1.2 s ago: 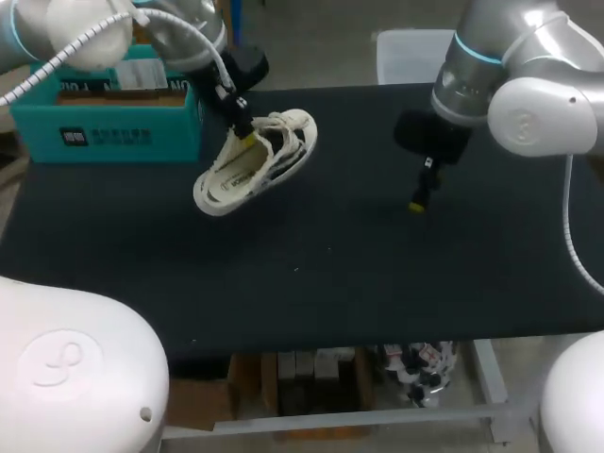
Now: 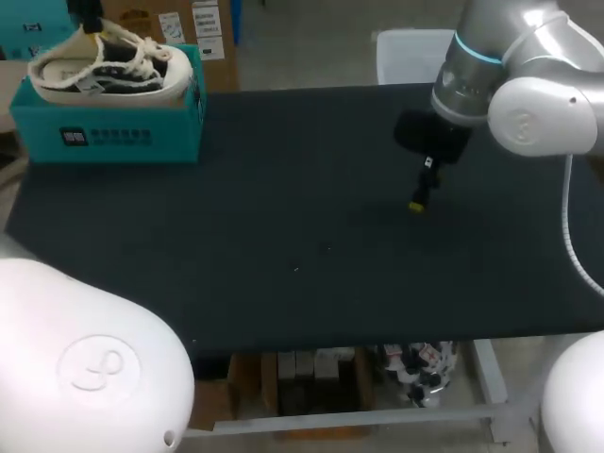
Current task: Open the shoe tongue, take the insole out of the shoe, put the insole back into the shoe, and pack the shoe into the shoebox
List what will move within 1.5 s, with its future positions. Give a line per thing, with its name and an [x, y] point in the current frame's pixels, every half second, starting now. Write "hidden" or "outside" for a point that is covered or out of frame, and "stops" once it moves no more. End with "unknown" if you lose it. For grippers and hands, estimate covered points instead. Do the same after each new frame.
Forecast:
black and white canvas sneaker: [112, 69] [101, 66] [114, 72] [125, 94]
robot's left gripper: [102, 35] [89, 35] [108, 40] [116, 63]

